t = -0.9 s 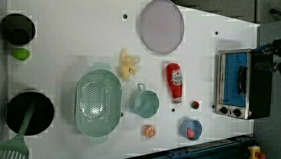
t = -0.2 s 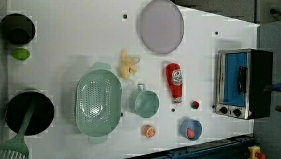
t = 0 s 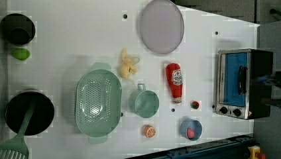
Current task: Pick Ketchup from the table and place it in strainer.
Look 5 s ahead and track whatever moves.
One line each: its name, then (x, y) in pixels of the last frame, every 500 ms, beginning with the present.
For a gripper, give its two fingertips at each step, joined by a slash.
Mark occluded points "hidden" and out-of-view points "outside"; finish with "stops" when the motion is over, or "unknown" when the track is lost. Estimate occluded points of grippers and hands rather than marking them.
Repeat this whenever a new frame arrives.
red plush ketchup bottle: (175, 82) (175, 82) (175, 82) (175, 82) (175, 82) (180, 82) (195, 80) (209, 79) (203, 84) (155, 103) (118, 108)
black two-finger robot gripper: (251, 81)/(262, 101) (214, 78)/(227, 85) (196, 76)/(210, 78) (177, 79)/(191, 80) (170, 82)/(182, 82) (171, 83)/(182, 83) (184, 81)/(195, 82) (197, 79)/(208, 81) (190, 84)/(202, 86) (143, 104)/(154, 106) (108, 106)/(119, 107)

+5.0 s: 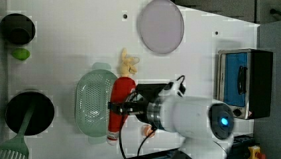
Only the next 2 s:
red plush ketchup bottle: (119, 108) (105, 107) (99, 101) stops
black two-finger robot gripper: (109, 106)/(120, 107) (96, 104)/(107, 105) (106, 99)/(121, 101) (161, 78)/(175, 85) (222, 65)/(234, 84)

